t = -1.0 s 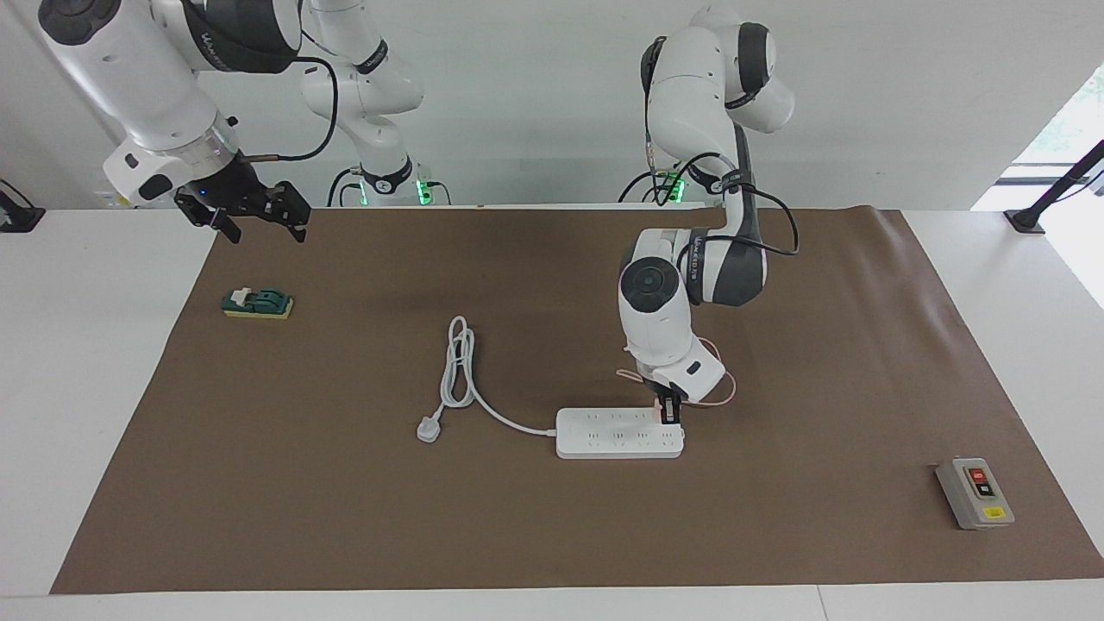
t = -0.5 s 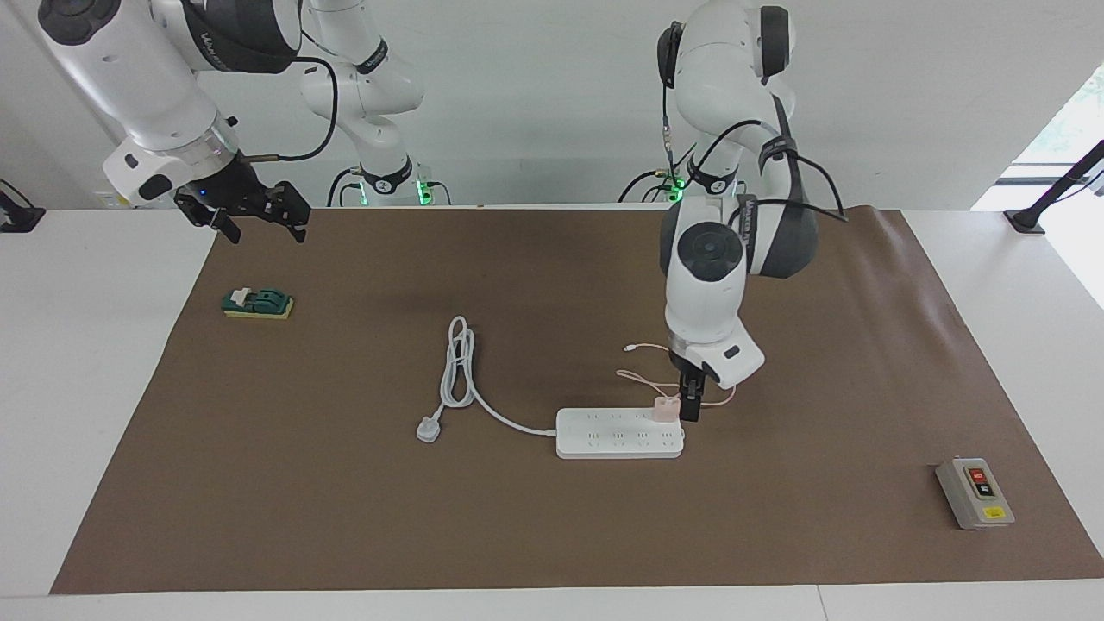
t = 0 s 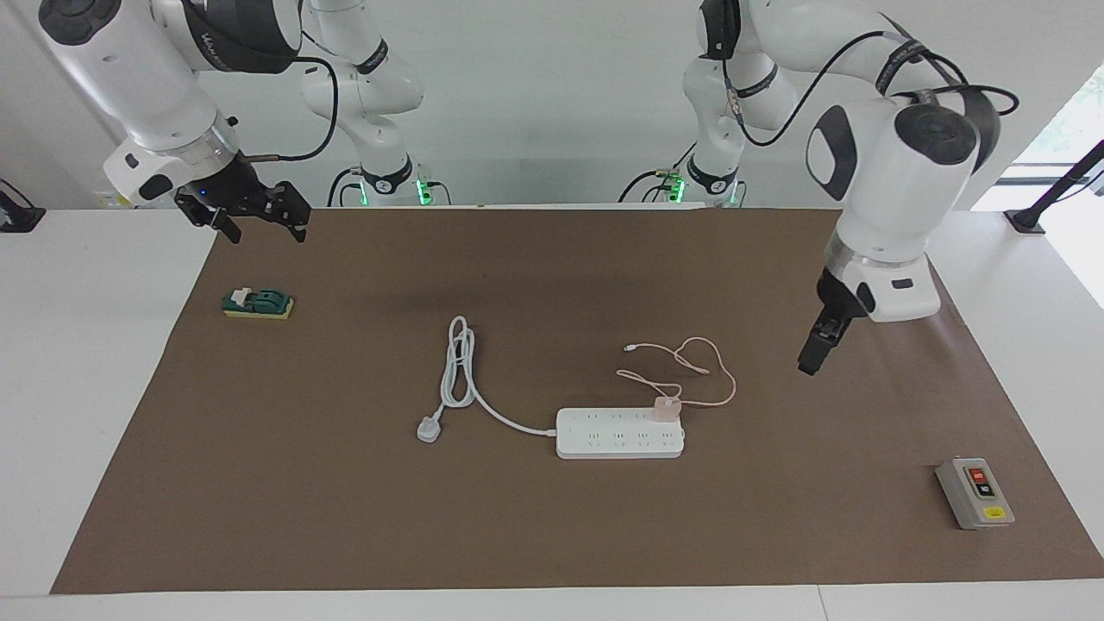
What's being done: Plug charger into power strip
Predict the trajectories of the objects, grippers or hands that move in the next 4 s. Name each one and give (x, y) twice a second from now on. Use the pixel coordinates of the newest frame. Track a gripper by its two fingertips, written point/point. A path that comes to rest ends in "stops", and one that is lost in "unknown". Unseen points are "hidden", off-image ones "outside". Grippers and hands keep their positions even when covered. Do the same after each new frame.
robot's left gripper: (805, 369)/(828, 328) (920, 308)/(958, 280) (983, 258)/(1015, 234) (945, 254)/(987, 235) (884, 238)/(928, 222) (840, 245)/(892, 236) (844, 244)/(900, 240) (830, 237)/(887, 233) (829, 236)/(885, 231)

